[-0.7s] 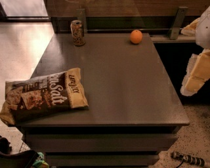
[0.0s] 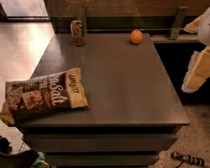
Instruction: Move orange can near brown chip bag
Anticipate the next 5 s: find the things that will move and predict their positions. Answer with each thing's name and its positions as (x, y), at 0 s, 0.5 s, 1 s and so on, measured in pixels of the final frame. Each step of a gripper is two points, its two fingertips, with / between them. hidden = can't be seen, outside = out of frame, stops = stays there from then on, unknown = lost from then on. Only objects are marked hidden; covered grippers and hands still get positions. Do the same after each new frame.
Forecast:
robot gripper with yellow fingers: (186, 91)/(184, 30) (179, 67)/(179, 27) (171, 43)/(173, 25) (163, 27)/(166, 23) (154, 26)/(157, 23) (145, 27)/(148, 24) (136, 30)/(139, 26) (128, 34)/(131, 30) (125, 38)/(129, 33) (126, 40)/(129, 35) (128, 39)/(130, 35)

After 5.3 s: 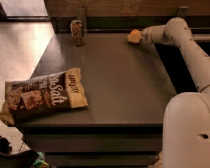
orange fruit: (135, 36) (140, 36) (145, 36) (151, 38) (154, 46) (148, 56) (131, 67) (120, 74) (109, 82) (108, 83) (107, 84)
robot gripper with yellow fingers: (128, 39)/(130, 35) (133, 39)/(135, 35) (137, 39)/(140, 35) (143, 42)/(145, 36) (145, 51)/(147, 44) (139, 61)/(142, 52) (122, 74)/(127, 61) (112, 82)/(115, 69) (101, 90)/(104, 76) (101, 90)/(103, 77) (100, 92)/(102, 78)

